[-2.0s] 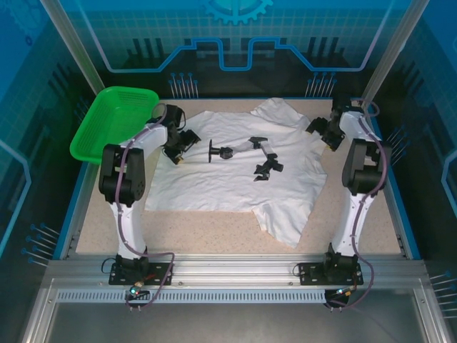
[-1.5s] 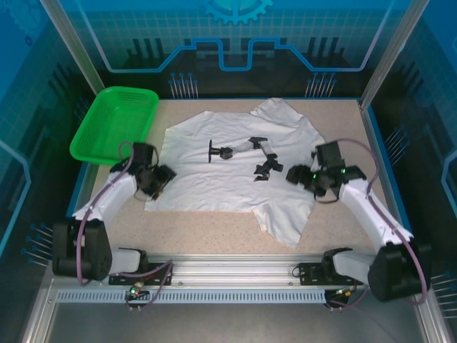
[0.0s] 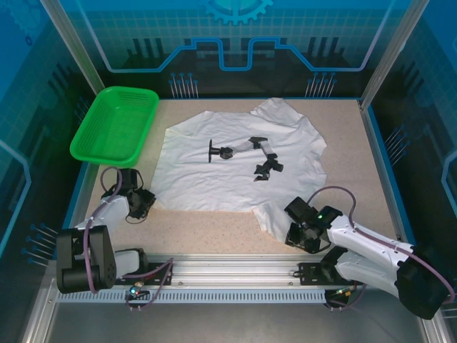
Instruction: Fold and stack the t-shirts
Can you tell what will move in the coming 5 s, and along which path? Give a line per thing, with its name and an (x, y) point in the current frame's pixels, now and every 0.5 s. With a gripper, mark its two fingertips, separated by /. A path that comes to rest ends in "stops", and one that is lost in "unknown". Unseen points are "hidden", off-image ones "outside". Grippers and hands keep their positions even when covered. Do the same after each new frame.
white printed t-shirt: (244, 166) (244, 166) (246, 168) (247, 170) (246, 166) (247, 158) (247, 156) (247, 156) (247, 156) (246, 159) (249, 165)
robot's left gripper: (148, 208)/(151, 202) (152, 205)/(152, 204) (151, 207)/(152, 207) (153, 218)/(153, 217) (157, 193)/(158, 193) (163, 172)/(164, 172) (159, 174)/(162, 169) (159, 168)/(165, 157) (185, 176)/(191, 170) (172, 192)/(178, 185) (159, 205)/(166, 198)
robot's right gripper: (290, 243)/(299, 246) (294, 243)/(294, 243) (300, 239)/(300, 239) (310, 242)/(310, 242) (304, 194)/(304, 194) (299, 165)/(299, 165) (301, 158)/(305, 160) (302, 162)/(315, 170) (295, 182)/(304, 188) (302, 189)/(310, 197) (303, 199)/(315, 210)

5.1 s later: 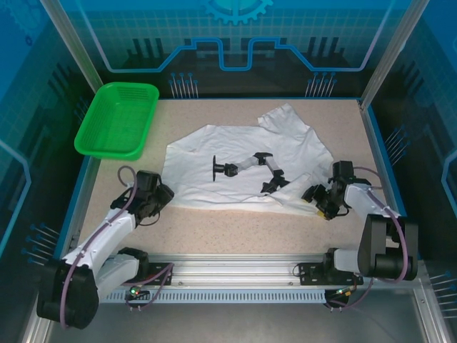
robot's left gripper: (159, 203)/(168, 194) (246, 187)/(260, 193) (276, 199)/(283, 210) (279, 202)/(285, 213) (278, 202)/(281, 209) (280, 204)/(280, 204) (276, 196)/(276, 196) (262, 174)/(262, 174) (212, 164)/(224, 166) (180, 191)/(188, 186) (175, 197)/(182, 191)
robot's right gripper: (305, 200)/(318, 212) (310, 192)/(320, 200) (307, 197)/(314, 203) (305, 197)/(312, 203) (305, 197)/(312, 203) (306, 198)/(311, 203) (306, 199)/(310, 203) (306, 199)/(310, 203) (308, 193)/(317, 201) (283, 192)/(292, 196) (285, 200)/(295, 204)

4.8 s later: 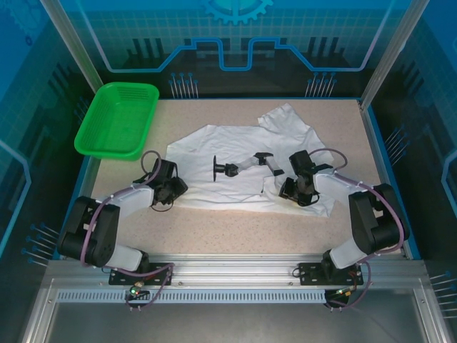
white printed t-shirt: (250, 166) (252, 177) (252, 179) stops
robot's left gripper: (175, 195)/(182, 189) (171, 207)/(179, 201) (162, 217)/(171, 209) (185, 173)/(194, 164) (194, 165)/(200, 158) (193, 167)/(198, 161) (193, 168)/(198, 162) (193, 168)/(198, 164) (195, 166)/(196, 166) (196, 166)/(196, 166) (195, 160)/(195, 160)
robot's right gripper: (284, 196)/(293, 200) (287, 210)/(298, 214) (290, 211)/(306, 218) (273, 168)/(287, 174) (262, 151)/(273, 156) stops

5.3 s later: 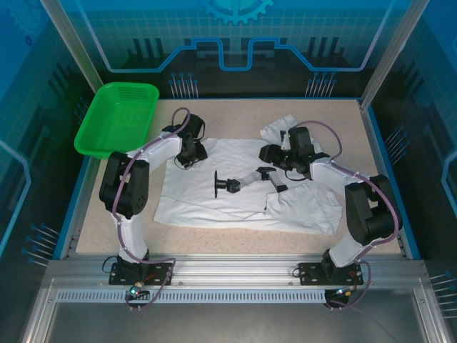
robot's left gripper: (192, 163)/(201, 159) (193, 166)/(200, 165) (192, 166)/(199, 166) (193, 167)/(198, 167) (195, 167)/(196, 167) (194, 166)/(195, 166) (197, 153)/(197, 153) stops
robot's right gripper: (261, 154)/(271, 158) (261, 155)/(271, 159) (262, 155)/(271, 159) (262, 155)/(271, 160) (262, 155)/(271, 160) (262, 156)/(272, 160) (283, 132)/(293, 138) (291, 115)/(299, 118) (287, 114)/(296, 116) (286, 116)/(291, 117) (287, 117)/(289, 118)

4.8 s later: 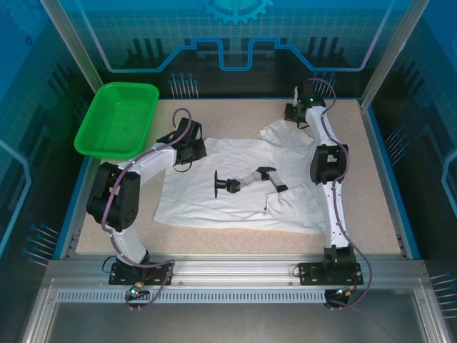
robot's left gripper: (198, 153)/(198, 153) (198, 153)/(198, 153) (198, 153)/(198, 153) (198, 153)/(198, 153) (198, 153)/(198, 153) (198, 153)/(198, 153) (198, 153)/(198, 153) (198, 153)/(198, 153) (191, 126)/(191, 126) (174, 139)/(174, 139) (168, 143)/(168, 143)
robot's right gripper: (287, 117)/(289, 118) (286, 116)/(294, 117) (292, 118)/(301, 119) (300, 120)/(310, 123) (301, 112)/(309, 115) (303, 119)/(308, 121) (303, 120)/(306, 121) (301, 120)/(301, 120) (304, 104)/(304, 104) (311, 120)/(311, 120) (314, 150)/(314, 150)

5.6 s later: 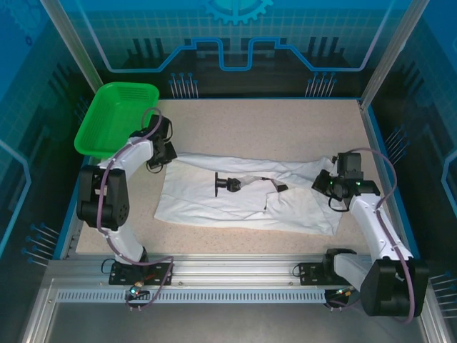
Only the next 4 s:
robot's left gripper: (165, 160)/(165, 160) (160, 169)/(166, 165) (193, 152)/(196, 151) (184, 161)/(187, 160) (172, 163)/(176, 161) (179, 148)/(192, 142) (233, 162)/(244, 160) (233, 165)/(244, 163) (230, 165)/(241, 162)
robot's right gripper: (318, 183)/(318, 183) (318, 189)/(326, 195) (319, 170)/(323, 173) (318, 164)/(321, 167) (323, 159)/(329, 165) (320, 144)/(330, 154) (289, 161)/(300, 165) (284, 167)/(293, 169) (290, 174)/(292, 175)

